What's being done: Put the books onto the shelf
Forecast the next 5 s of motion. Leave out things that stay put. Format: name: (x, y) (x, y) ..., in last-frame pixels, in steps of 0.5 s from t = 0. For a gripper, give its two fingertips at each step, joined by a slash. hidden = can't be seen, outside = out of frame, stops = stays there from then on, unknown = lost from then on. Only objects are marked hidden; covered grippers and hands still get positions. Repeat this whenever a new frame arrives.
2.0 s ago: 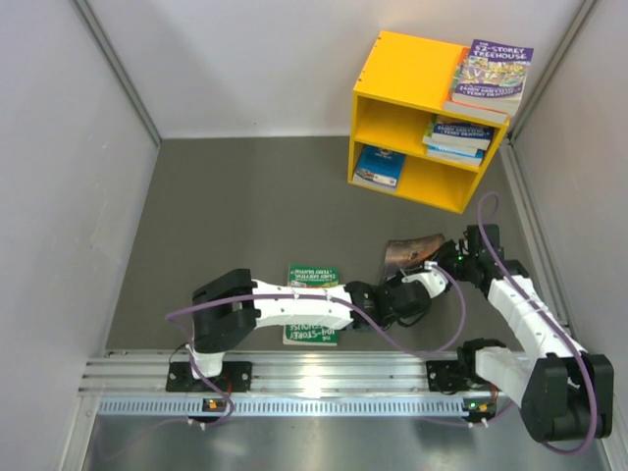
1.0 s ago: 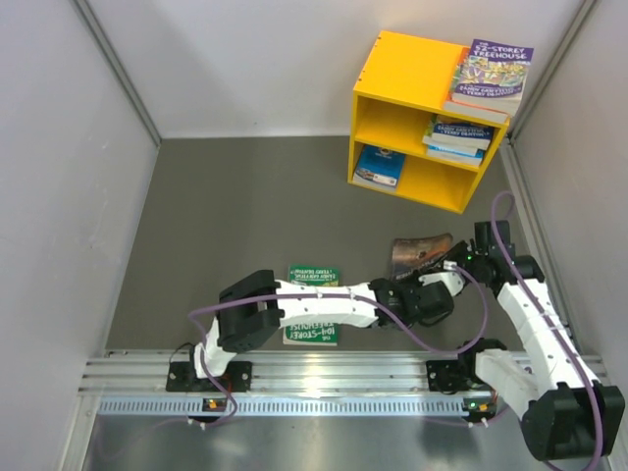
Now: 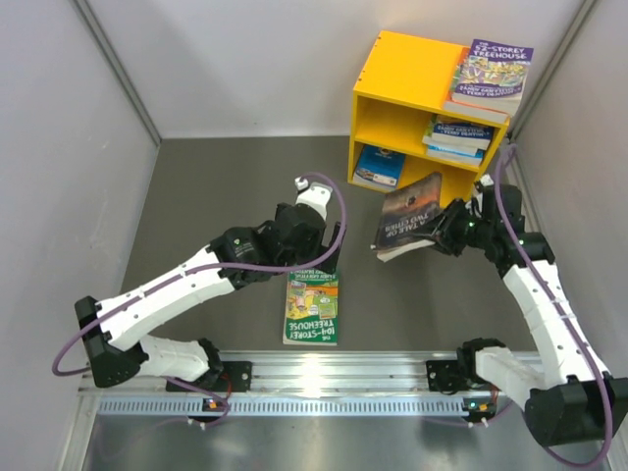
dark A Tale of Two Cities book: (408, 217) (391, 191) (387, 189) (381, 193) (381, 183) (383, 171) (383, 181) (383, 190) (383, 196) (378, 196) (371, 196)
robot's left gripper: (300, 240)/(336, 254) (286, 248)/(323, 261) (276, 255)/(312, 267) (277, 256)/(313, 269) (271, 259)/(308, 271) (264, 263)/(301, 275) (270, 262)/(306, 274) (286, 260)/(321, 273) (283, 263)/(319, 274) (272, 273)/(307, 283) (275, 279)/(310, 290)
robot's right gripper: (413, 233)/(417, 237) (394, 206)/(396, 210) (388, 205)/(389, 209) (380, 212)/(380, 216) (392, 197)/(393, 202) (382, 185)/(382, 191) (377, 189)/(379, 206) (379, 213)/(391, 232) (397, 228)/(404, 236) (399, 215)/(402, 219) (393, 211)/(396, 217)

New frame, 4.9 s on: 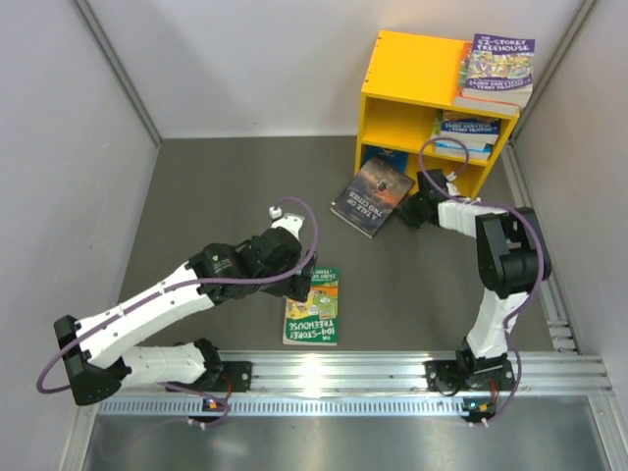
dark A Tale of Two Cities book: (372, 196) (367, 196) (367, 196) (371, 190) (380, 175) (384, 171) (383, 170) (381, 170) (390, 167) stops
robot's left gripper: (272, 278)/(307, 289) (289, 282)/(322, 295) (333, 263)/(344, 267) (365, 241)/(365, 241) (383, 225)/(383, 225) (389, 172)/(389, 172) (367, 188)/(367, 188) (376, 201)/(376, 201) (377, 192)/(386, 191) (342, 197)/(366, 196) (290, 205)/(318, 197)
robot's right gripper: (396, 211)/(399, 216) (397, 204)/(405, 218) (426, 204)/(441, 220) (456, 246)/(479, 263) (471, 265)/(497, 284) (478, 275)/(505, 294) (478, 278)/(506, 296) (484, 280)/(513, 300) (491, 279)/(522, 299) (469, 275)/(503, 292) (390, 270)/(413, 285)

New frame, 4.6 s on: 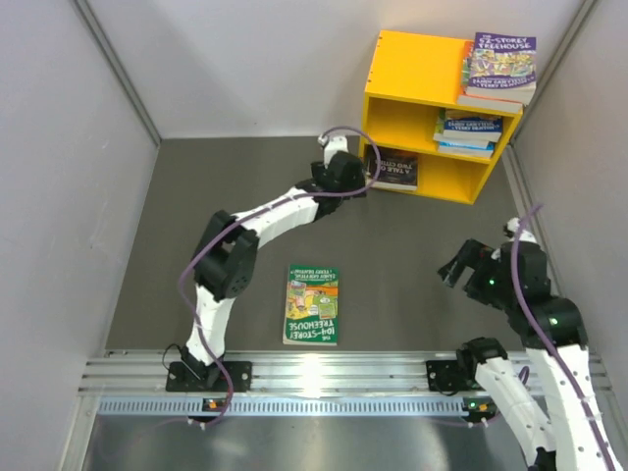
green Treehouse book: (312, 305) (313, 305) (314, 304) (315, 303) (315, 300) (314, 295) (311, 289) (307, 284) (310, 275) (341, 258) (389, 237)
robot's left gripper: (331, 187)/(359, 185) (274, 257)/(302, 249) (269, 310)/(298, 299) (297, 310)/(298, 309) (298, 305)/(301, 303) (297, 304)/(300, 301) (293, 301)/(295, 298) (290, 296)/(292, 292) (292, 292)/(300, 285) (279, 288)/(306, 276) (276, 294)/(304, 282)
robot's right gripper: (442, 270)/(474, 285) (375, 271)/(396, 285) (333, 291)/(352, 306) (324, 286)/(340, 301) (328, 291)/(344, 307) (325, 310)/(335, 319) (321, 307)/(332, 319) (325, 288)/(334, 298) (328, 292)/(336, 299) (386, 246)/(387, 248) (417, 241)/(418, 244)

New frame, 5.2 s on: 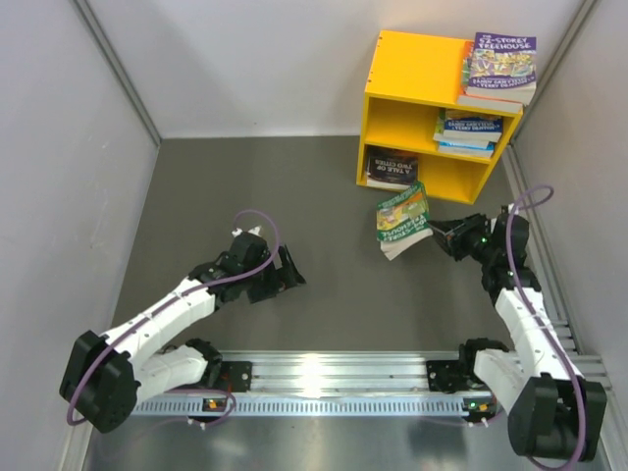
green Treehouse book: (403, 221) (408, 210) (412, 199) (415, 187) (405, 170) (398, 161) stops
yellow bookshelf: (438, 116) (440, 114) (443, 112) (446, 111) stops
robot's left gripper: (276, 294)/(304, 283) (275, 295)/(304, 284) (277, 291)/(306, 281) (279, 284)/(309, 276) (277, 282)/(308, 275) (265, 281)/(297, 274) (253, 284)/(286, 276) (247, 285)/(280, 274) (241, 290)/(273, 277) (250, 290)/(281, 277) (276, 270)/(306, 260)
robot's right gripper: (429, 224)/(430, 227) (438, 200)/(438, 203) (430, 198)/(430, 201) (435, 205)/(434, 208) (429, 168)/(429, 171) (413, 169)/(413, 172) (415, 160)/(416, 170) (409, 159)/(410, 182) (411, 172)/(415, 198) (413, 206)/(424, 230) (427, 213)/(447, 234)

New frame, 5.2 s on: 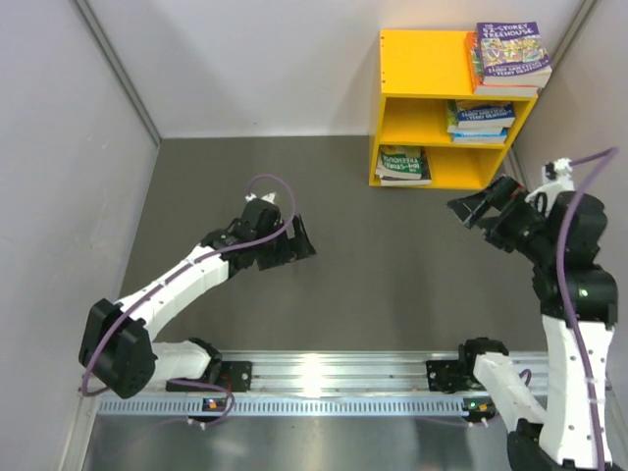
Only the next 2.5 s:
robot's left gripper: (284, 262)/(314, 253) (243, 214)/(279, 207) (217, 241)/(252, 240) (198, 241)/(230, 233) (208, 233)/(238, 230) (209, 232)/(239, 230)
robot's right gripper: (450, 202)/(478, 219) (488, 253)/(526, 265) (471, 257)/(503, 274) (466, 254)/(502, 266) (451, 240)/(486, 245) (448, 244)/(481, 250)

